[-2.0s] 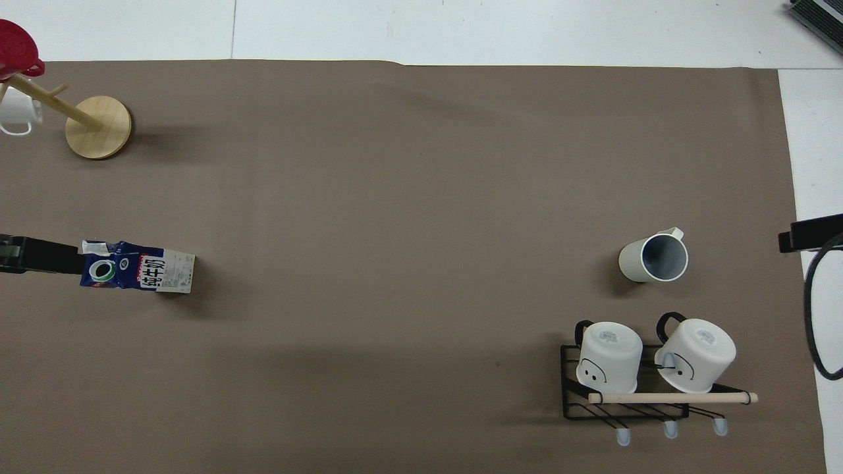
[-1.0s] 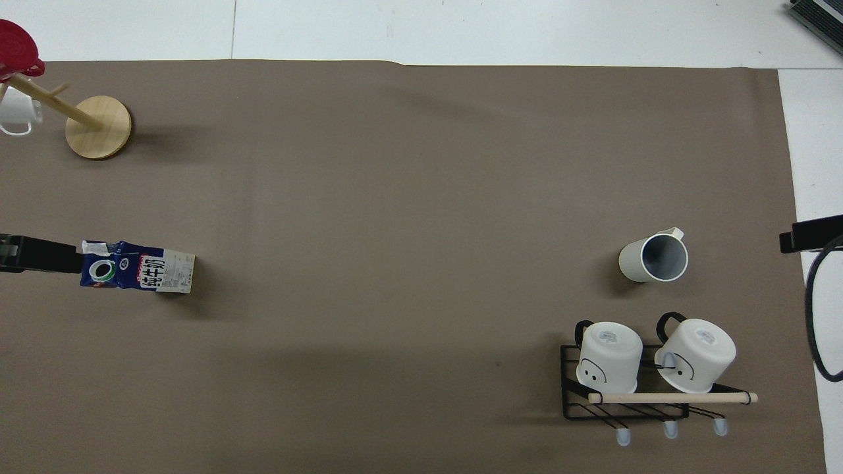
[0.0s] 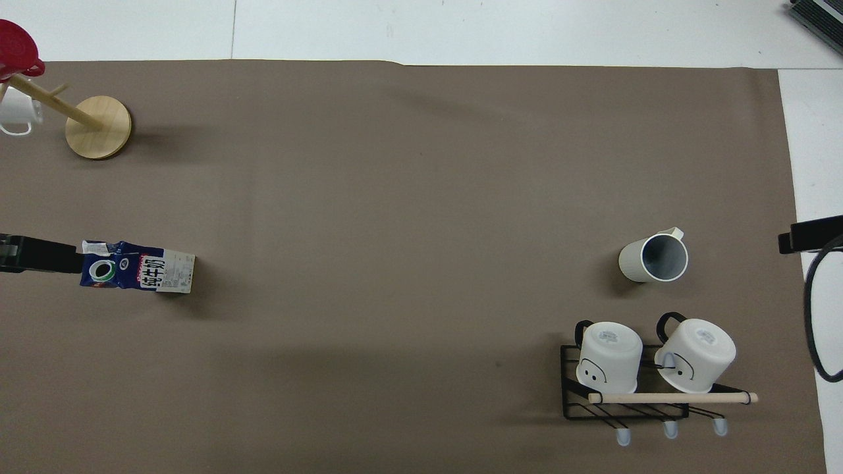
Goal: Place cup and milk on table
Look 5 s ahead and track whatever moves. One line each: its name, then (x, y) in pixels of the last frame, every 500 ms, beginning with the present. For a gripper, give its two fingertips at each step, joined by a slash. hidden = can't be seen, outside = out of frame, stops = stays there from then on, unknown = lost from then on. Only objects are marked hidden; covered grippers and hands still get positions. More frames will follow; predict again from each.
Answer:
white cup with grey interior: (653, 258) (653, 258) (653, 258) (653, 258) (653, 258) (653, 258) (653, 258) (653, 248) (639, 234) (585, 238) hidden
blue and white milk carton: (137, 267) (137, 267) (137, 267) (137, 267) (137, 267) (137, 267) (137, 267) (139, 269) (131, 261) (120, 246) (114, 237)
robot's left gripper: (73, 262)/outside (72, 262)/outside (70, 264)/outside (66, 270)/outside (89, 271)/(19, 270) (119, 262)/(57, 256) (131, 274)/(75, 267) (128, 272)/(95, 268) (116, 265)/(91, 261) (104, 249)/(77, 247) (93, 238)/(65, 237)
robot's right gripper: outside/(786, 243) (809, 242)/(736, 243) (732, 243)/(672, 246) (682, 253)/(630, 255) (661, 253)/(613, 255) (659, 254)/(613, 259) (640, 260)/(625, 261) (634, 246)/(632, 246) (622, 232)/(619, 232) (537, 237)/(535, 237) (453, 246)/(451, 246)

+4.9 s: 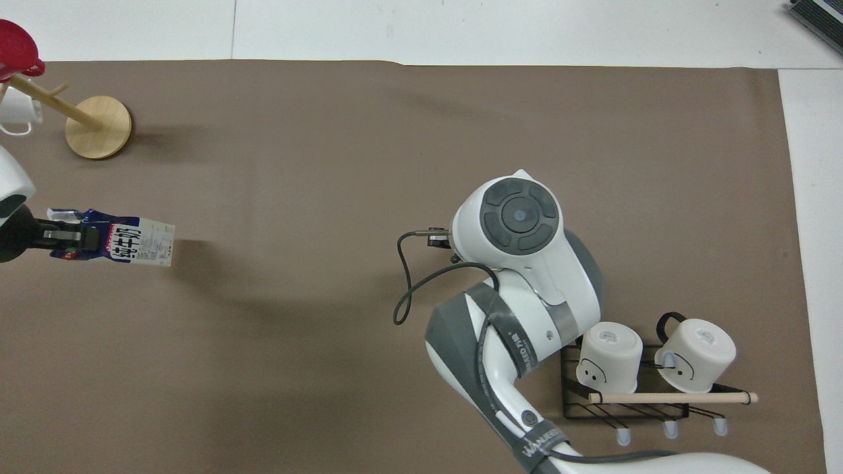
blue and white milk carton: (112, 237) (126, 238) (151, 243) (169, 246) (200, 252) (263, 264) (314, 262) (345, 263) (359, 267) stops
robot's left gripper: (94, 240)/(67, 238) (111, 240)/(83, 240) (137, 242)/(109, 245) (156, 244)/(127, 249) (184, 248)/(157, 255) (254, 262)/(226, 269) (310, 258)/(284, 265) (351, 262)/(327, 269) (365, 268)/(341, 274) (374, 265)/(331, 276) (339, 263)/(276, 275)
robot's right gripper: (464, 243)/(462, 243) (421, 254)/(419, 254) (407, 259)/(405, 259) (419, 261)/(396, 261) (455, 244)/(403, 240) (540, 226)/(481, 217) (649, 226)/(584, 220) (728, 234)/(661, 229) (786, 234)/(713, 230) outside/(778, 244) outside/(781, 249)

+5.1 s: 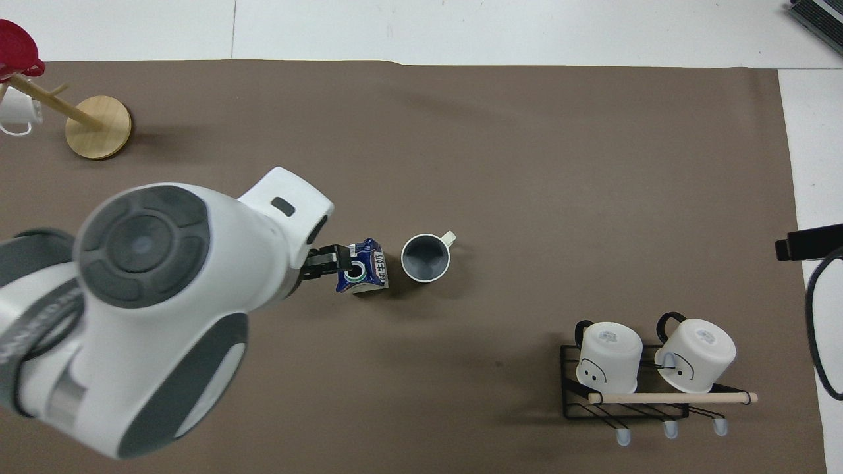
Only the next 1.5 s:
robot's left gripper: (324, 262)/(258, 274) (138, 252)/(56, 252) (96, 257)/(11, 255) (93, 259)/(8, 256)
robot's right gripper: outside/(787, 249) outside/(809, 251) outside/(805, 245) outside/(779, 245)

